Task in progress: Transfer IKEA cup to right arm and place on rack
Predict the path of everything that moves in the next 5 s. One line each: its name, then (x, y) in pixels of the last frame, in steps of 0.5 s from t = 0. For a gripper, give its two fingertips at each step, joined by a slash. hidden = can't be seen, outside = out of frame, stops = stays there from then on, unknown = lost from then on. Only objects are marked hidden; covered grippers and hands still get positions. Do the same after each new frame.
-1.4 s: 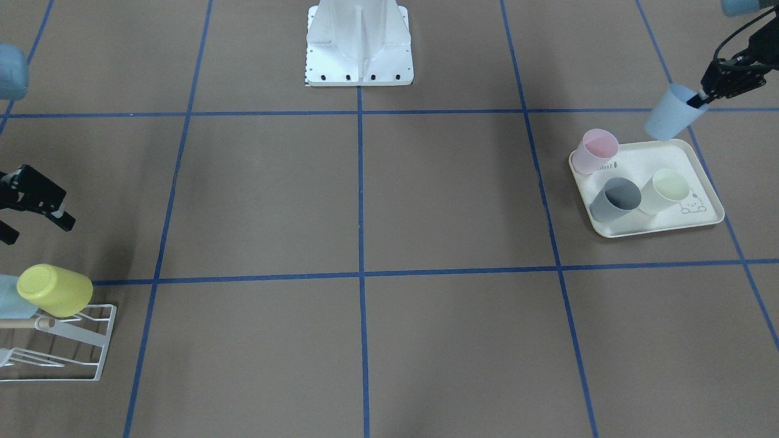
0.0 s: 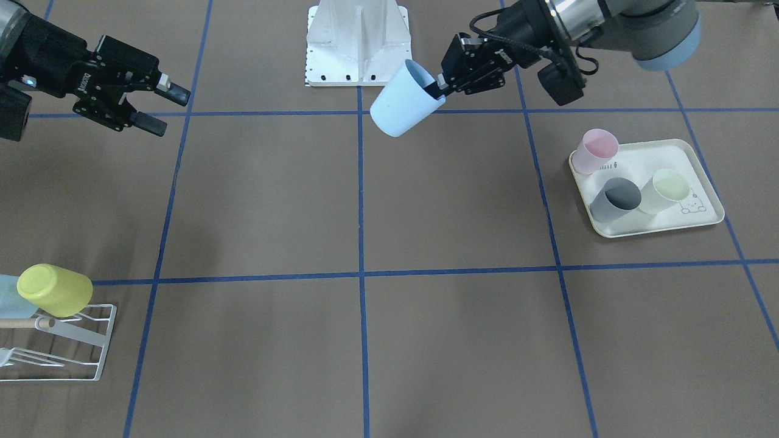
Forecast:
light blue cup: (405, 99) (386, 84) (366, 69) (352, 54) (344, 40) (338, 29) (338, 28) (339, 27) (327, 45) (296, 90) (264, 134)
robot's left gripper: (427, 99)/(426, 98) (376, 79)/(376, 79) (370, 74)/(370, 73) (359, 58)/(360, 57) (348, 40)/(348, 39) (349, 33)/(349, 33) (348, 32)/(348, 32) (348, 32)/(348, 32) (353, 44)/(361, 34) (414, 99)/(436, 81) (500, 170)/(513, 153)
robot's right gripper: (189, 101)/(167, 131) (232, 71)/(210, 106) (296, 41)/(278, 80) (317, 22)/(307, 64) (327, 16)/(316, 58) (327, 17)/(317, 58) (330, 15)/(322, 54) (333, 15)/(326, 52) (335, 22)/(329, 50) (324, 48)/(318, 73) (272, 121)/(268, 141)

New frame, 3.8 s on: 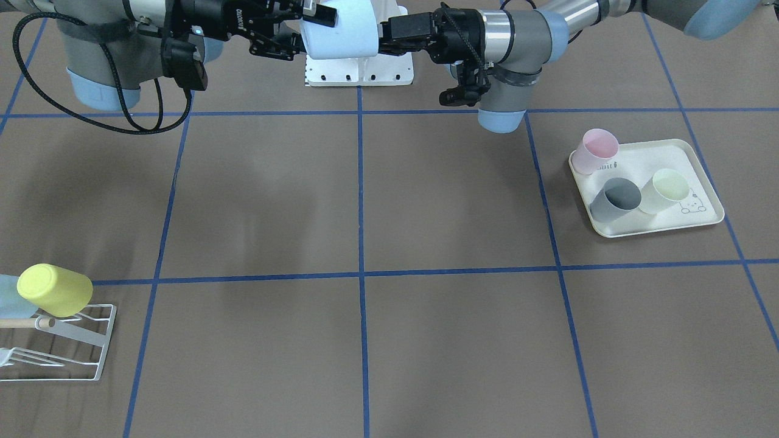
light blue cup: (340, 27) (308, 71) (277, 116) (214, 168) (150, 208) hidden hidden hidden hidden hidden hidden
robot's left gripper: (349, 37)/(351, 35) (383, 70)/(403, 52) (461, 141)/(481, 124) (549, 205)/(545, 191) (634, 242)/(611, 232) (694, 254)/(656, 245) (705, 238)/(667, 227) (703, 231)/(665, 220) stops
robot's right gripper: (336, 21)/(330, 49) (330, 30)/(324, 57) (304, 91)/(299, 113) (218, 162)/(213, 180) (79, 213)/(65, 228) outside outside outside outside outside outside

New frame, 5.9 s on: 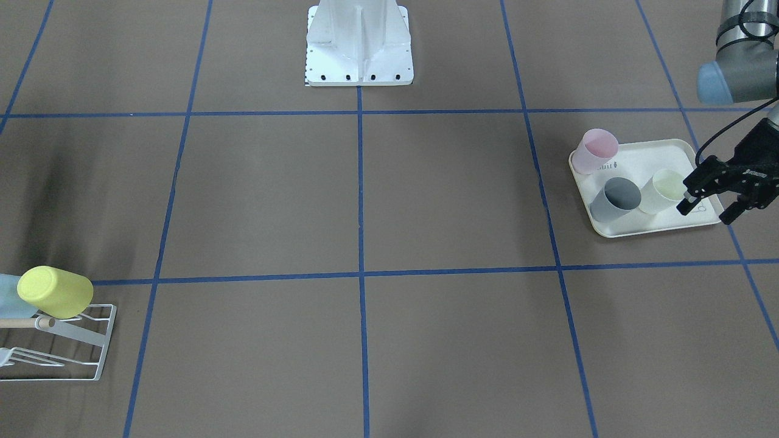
cream white cup: (665, 193) (665, 193) (665, 193) (665, 192) (670, 187) (686, 175) (702, 164) (611, 152) (497, 140) (417, 97) (375, 62)
robot's left gripper: (732, 219)/(691, 211) (755, 193)/(713, 191) (730, 190)/(691, 188) (704, 190)/(672, 186) (676, 184)/(671, 183) (716, 171)/(715, 171) (728, 162)/(727, 162) (611, 167)/(611, 167) (479, 142)/(478, 141) (392, 93)/(392, 93) (385, 71)/(385, 70)
robot's right gripper: outside outside outside (5, 264)/outside (6, 263)/outside (21, 260)/outside (113, 228)/(70, 235) (202, 183)/(172, 197) (244, 134)/(223, 157) (273, 89)/(260, 120) (307, 51)/(299, 89)

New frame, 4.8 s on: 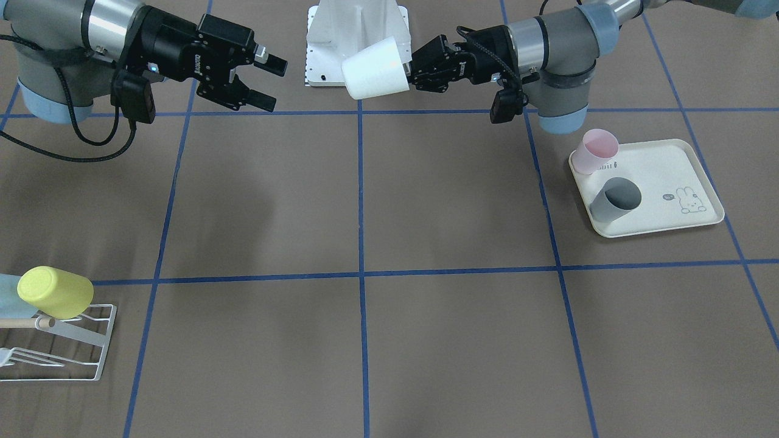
cream white cup: (376, 69) (374, 52) (368, 46) (361, 43) (353, 41) (327, 67) (301, 94) (275, 121) (174, 205) (78, 296) (12, 384)
robot's left gripper: (386, 77)/(386, 77) (376, 61)/(376, 60) (362, 49)/(363, 48) (355, 49)/(355, 48) (353, 50)/(353, 49) (352, 54)/(362, 42) (399, 86)/(418, 66) (494, 145)/(510, 123) (585, 197)/(579, 177) (651, 236)/(627, 221) (712, 260)/(674, 250)
robot's right gripper: (292, 64)/(282, 100) (322, 38)/(318, 77) (332, 30)/(328, 68) (338, 26)/(334, 64) (344, 27)/(339, 60) (345, 30)/(342, 58) (328, 39)/(326, 69) (260, 104)/(256, 132) (166, 202)/(147, 220) (69, 287)/(30, 296) outside

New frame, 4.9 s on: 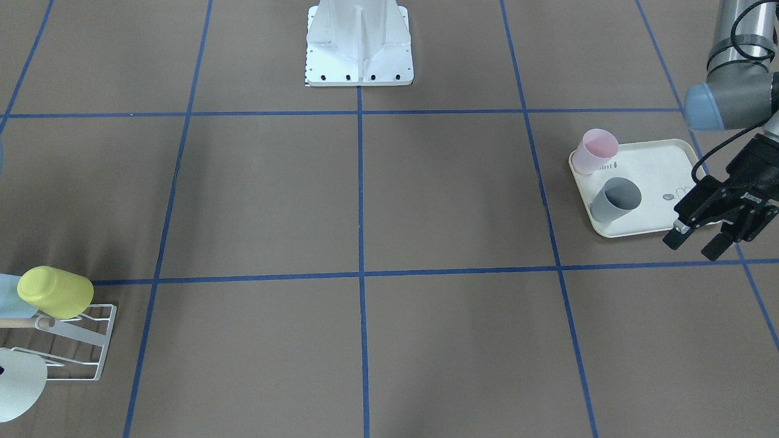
cream white cup: (13, 384) (7, 379) (3, 373) (7, 366) (20, 362) (32, 358) (32, 360) stops
grey cup: (616, 201) (616, 201) (616, 201) (616, 201) (616, 201) (616, 201) (616, 201) (616, 201) (614, 200) (613, 199) (606, 183)
robot's left gripper: (704, 257)/(668, 246) (728, 263)/(686, 254) (728, 259)/(686, 250) (727, 256)/(686, 247) (727, 252)/(686, 245) (712, 248)/(672, 244) (699, 232)/(659, 230) (670, 198)/(633, 197) (646, 192)/(618, 192) (631, 193)/(628, 193) (633, 177)/(632, 177)
robot's right gripper: outside outside outside outside (3, 360)/outside (13, 355)/outside (16, 352)/outside (20, 345)/outside (24, 343)/outside (24, 341)/outside (52, 327)/outside

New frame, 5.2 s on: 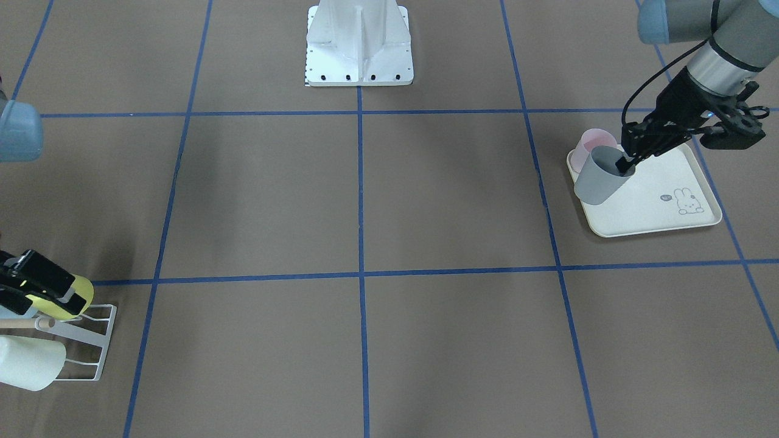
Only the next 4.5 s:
grey cup: (602, 175) (503, 148) (404, 121) (362, 102) (372, 89) (361, 69) (350, 59) (346, 56) (348, 59) (351, 61)
robot's left gripper: (621, 170)/(620, 170) (522, 152)/(521, 152) (400, 118)/(400, 118) (373, 108)/(373, 108) (381, 93)/(382, 92) (365, 77)/(365, 76) (352, 66)/(353, 66) (343, 62)/(344, 62) (342, 64)/(343, 63) (343, 71)/(344, 69)
robot's right gripper: (76, 311)/(25, 312) (173, 227)/(130, 230) (268, 147)/(230, 160) (306, 92)/(280, 117) (309, 79)/(293, 106) (319, 71)/(306, 98) (328, 65)/(314, 93) (333, 61)/(320, 89) (336, 57)/(323, 86) (338, 59)/(327, 83)

